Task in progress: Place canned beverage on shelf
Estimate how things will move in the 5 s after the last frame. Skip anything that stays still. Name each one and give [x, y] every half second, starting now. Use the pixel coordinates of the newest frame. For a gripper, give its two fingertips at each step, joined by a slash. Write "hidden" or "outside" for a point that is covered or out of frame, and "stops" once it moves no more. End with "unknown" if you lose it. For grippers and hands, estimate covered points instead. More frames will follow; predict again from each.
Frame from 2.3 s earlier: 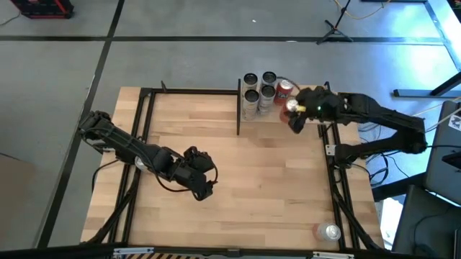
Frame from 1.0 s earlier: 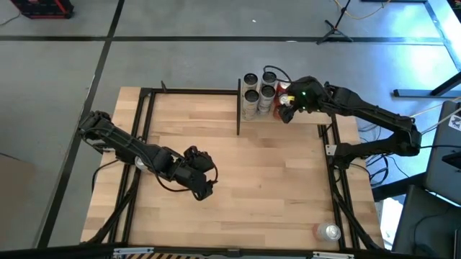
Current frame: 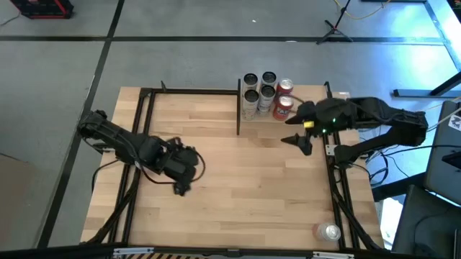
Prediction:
silver and pink can: hidden [145, 163] [145, 163] [145, 163] [145, 163] hidden hidden hidden hidden hidden [218, 187]
robot's left gripper: [189, 159]/[193, 178] [158, 151]/[161, 168] [149, 152]/[148, 169] [144, 150]/[142, 166] [141, 152]/[139, 168] [147, 156]/[144, 170] [145, 156]/[142, 170] [144, 155]/[139, 170] [152, 157]/[150, 170] [183, 164]/[184, 178] [214, 177]/[216, 191]
robot's right gripper: [281, 139]/[286, 123] [275, 153]/[280, 136] [271, 157]/[277, 140] [267, 157]/[272, 141] [265, 155]/[271, 139] [264, 157]/[269, 141] [265, 160]/[270, 144] [265, 161]/[270, 145] [267, 166]/[270, 149] [276, 183]/[278, 164] [283, 188]/[286, 170]

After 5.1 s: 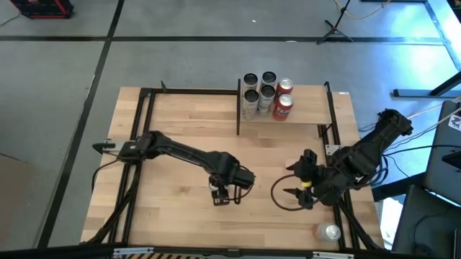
robot's left gripper: [215, 179]/[217, 192] [220, 185]/[222, 199] [223, 184]/[225, 201] [218, 177]/[218, 196] [197, 178]/[199, 196] [206, 184]/[208, 200] [210, 181]/[213, 197] [208, 178]/[211, 193] [197, 178]/[199, 194] [193, 177]/[195, 193] [193, 176]/[194, 193]
robot's right gripper: [284, 189]/[287, 170] [284, 188]/[287, 169] [284, 188]/[287, 169] [277, 186]/[281, 167] [259, 191]/[262, 173] [233, 198]/[236, 182] [229, 188]/[234, 172] [228, 198]/[233, 182] [222, 201]/[225, 185] [216, 200]/[220, 184] [217, 199]/[221, 185]

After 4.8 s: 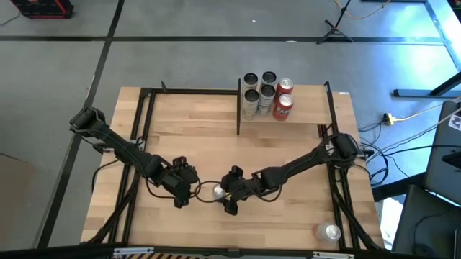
silver and pink can: [220, 192] [221, 188] [249, 160] [299, 119] [312, 99] [307, 97] [303, 95] stops
robot's left gripper: [193, 177]/[194, 193] [190, 175]/[190, 191] [188, 171]/[188, 188] [196, 156]/[200, 172] [198, 144]/[205, 158] [199, 141]/[204, 156] stops
robot's right gripper: [217, 199]/[220, 183] [218, 194]/[221, 182] [244, 170]/[248, 157] [292, 126]/[298, 115] [307, 103]/[316, 94] [304, 88]/[312, 82] [298, 94]/[306, 88] [296, 97]/[303, 92] [295, 96]/[306, 87] [310, 93]/[319, 83] [292, 119]/[298, 108]

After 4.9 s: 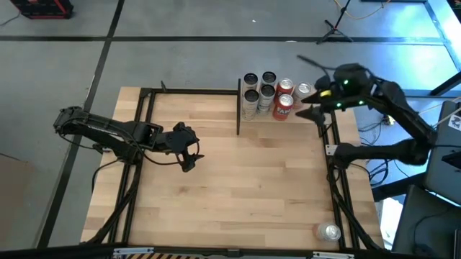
silver and pink can: [327, 232] [327, 232] [327, 232] [327, 232] [327, 232] [327, 232] [327, 232] [326, 230] [314, 204] [297, 155] [301, 123]
robot's left gripper: [200, 141]/[204, 156] [200, 139]/[204, 154] [205, 144]/[209, 159] [215, 156]/[217, 172] [218, 167]/[220, 183] [217, 167]/[220, 183] [217, 167]/[220, 182] [217, 167]/[220, 183] [214, 169]/[214, 184] [200, 142]/[201, 156] [198, 136]/[198, 149]
robot's right gripper: [296, 113]/[302, 103] [283, 149]/[287, 137] [300, 179]/[306, 166] [323, 211]/[324, 192] [338, 239]/[333, 217] [337, 241]/[331, 220] [334, 240]/[330, 220] [329, 237]/[326, 220] [321, 214]/[317, 199] [305, 162]/[305, 149] [306, 130]/[306, 117]

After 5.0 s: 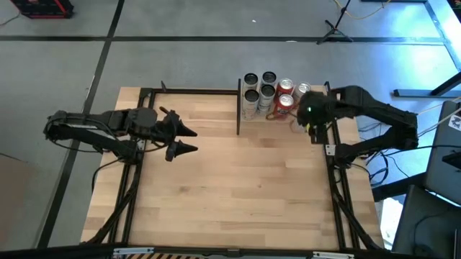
silver and pink can: [301, 123] [303, 117] [286, 147] hidden hidden [274, 166] stops
robot's left gripper: [198, 136]/[198, 149] [197, 130]/[200, 142] [197, 130]/[200, 143] [198, 130]/[199, 143] [201, 132]/[204, 146] [210, 138]/[213, 151] [212, 137]/[217, 149] [212, 137]/[217, 149] [227, 148]/[233, 159] [246, 151]/[253, 161] [259, 150]/[267, 161]
robot's right gripper: [306, 130]/[306, 117] [309, 124]/[309, 111] [288, 157]/[285, 144] [278, 172]/[273, 161] [272, 173]/[268, 160] [276, 173]/[272, 159] [277, 173]/[273, 160] [276, 176]/[272, 159] [292, 172]/[293, 154] [288, 180]/[292, 164] [279, 173]/[286, 159]

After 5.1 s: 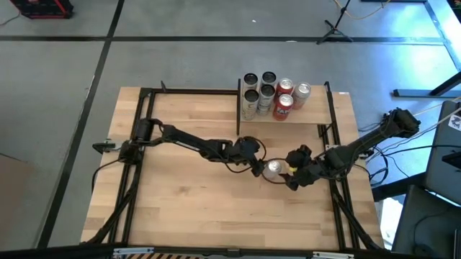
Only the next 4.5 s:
silver and pink can: [272, 169] [274, 173] [274, 175] [274, 175] [279, 167] [295, 140] [303, 120] [301, 111] stops
robot's left gripper: [259, 152]/[267, 162] [260, 164]/[267, 176] [252, 165]/[259, 178] [250, 168]/[257, 181] [244, 164]/[251, 177] [221, 134]/[226, 149] [213, 122]/[216, 138] stops
robot's right gripper: [279, 173]/[286, 159] [285, 173]/[291, 158] [281, 182]/[282, 164] [273, 182]/[275, 165] [274, 179]/[275, 167] [293, 141]/[298, 130] [308, 114]/[316, 105] [299, 109]/[306, 101] [297, 108]/[309, 96] [300, 95]/[307, 84]

